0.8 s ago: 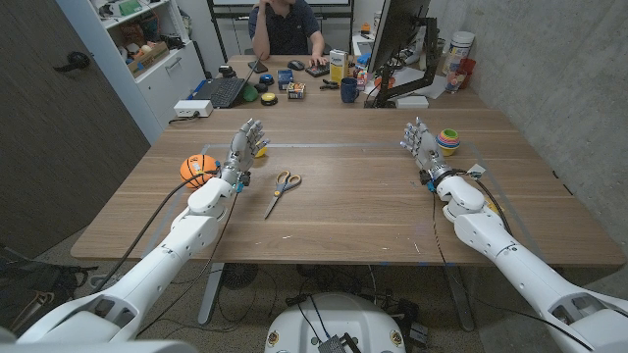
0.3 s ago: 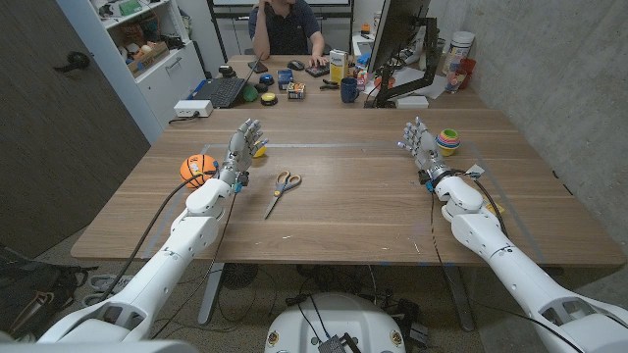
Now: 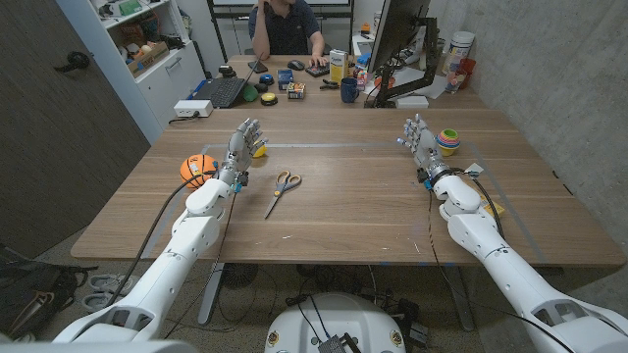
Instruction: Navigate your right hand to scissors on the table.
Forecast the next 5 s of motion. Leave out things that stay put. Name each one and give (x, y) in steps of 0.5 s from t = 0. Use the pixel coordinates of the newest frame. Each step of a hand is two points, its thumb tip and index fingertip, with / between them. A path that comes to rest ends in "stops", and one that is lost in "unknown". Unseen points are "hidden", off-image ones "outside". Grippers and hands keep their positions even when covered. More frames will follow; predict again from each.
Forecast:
right robot hand: (397, 140)/(408, 121) (393, 129)/(402, 109) (387, 118)/(396, 97) (380, 108)/(388, 84) (375, 100)/(380, 76) (361, 96)/(361, 76) (345, 95)/(341, 78) (325, 110)/(320, 88) (310, 125)/(303, 101) (297, 142)/(288, 117) (287, 159)/(275, 134)

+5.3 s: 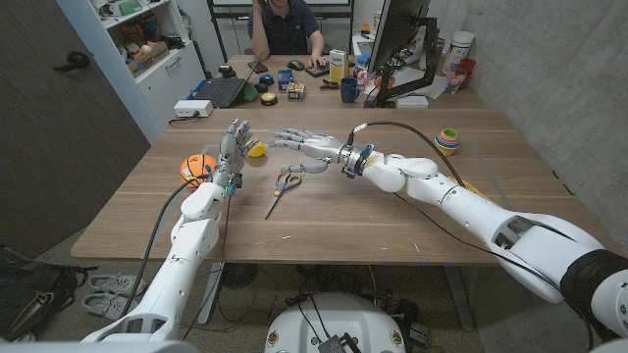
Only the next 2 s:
right robot hand: (282, 170)/(267, 144) (282, 181)/(264, 159) (282, 192)/(260, 174) (282, 198)/(259, 184) (282, 201)/(258, 189)

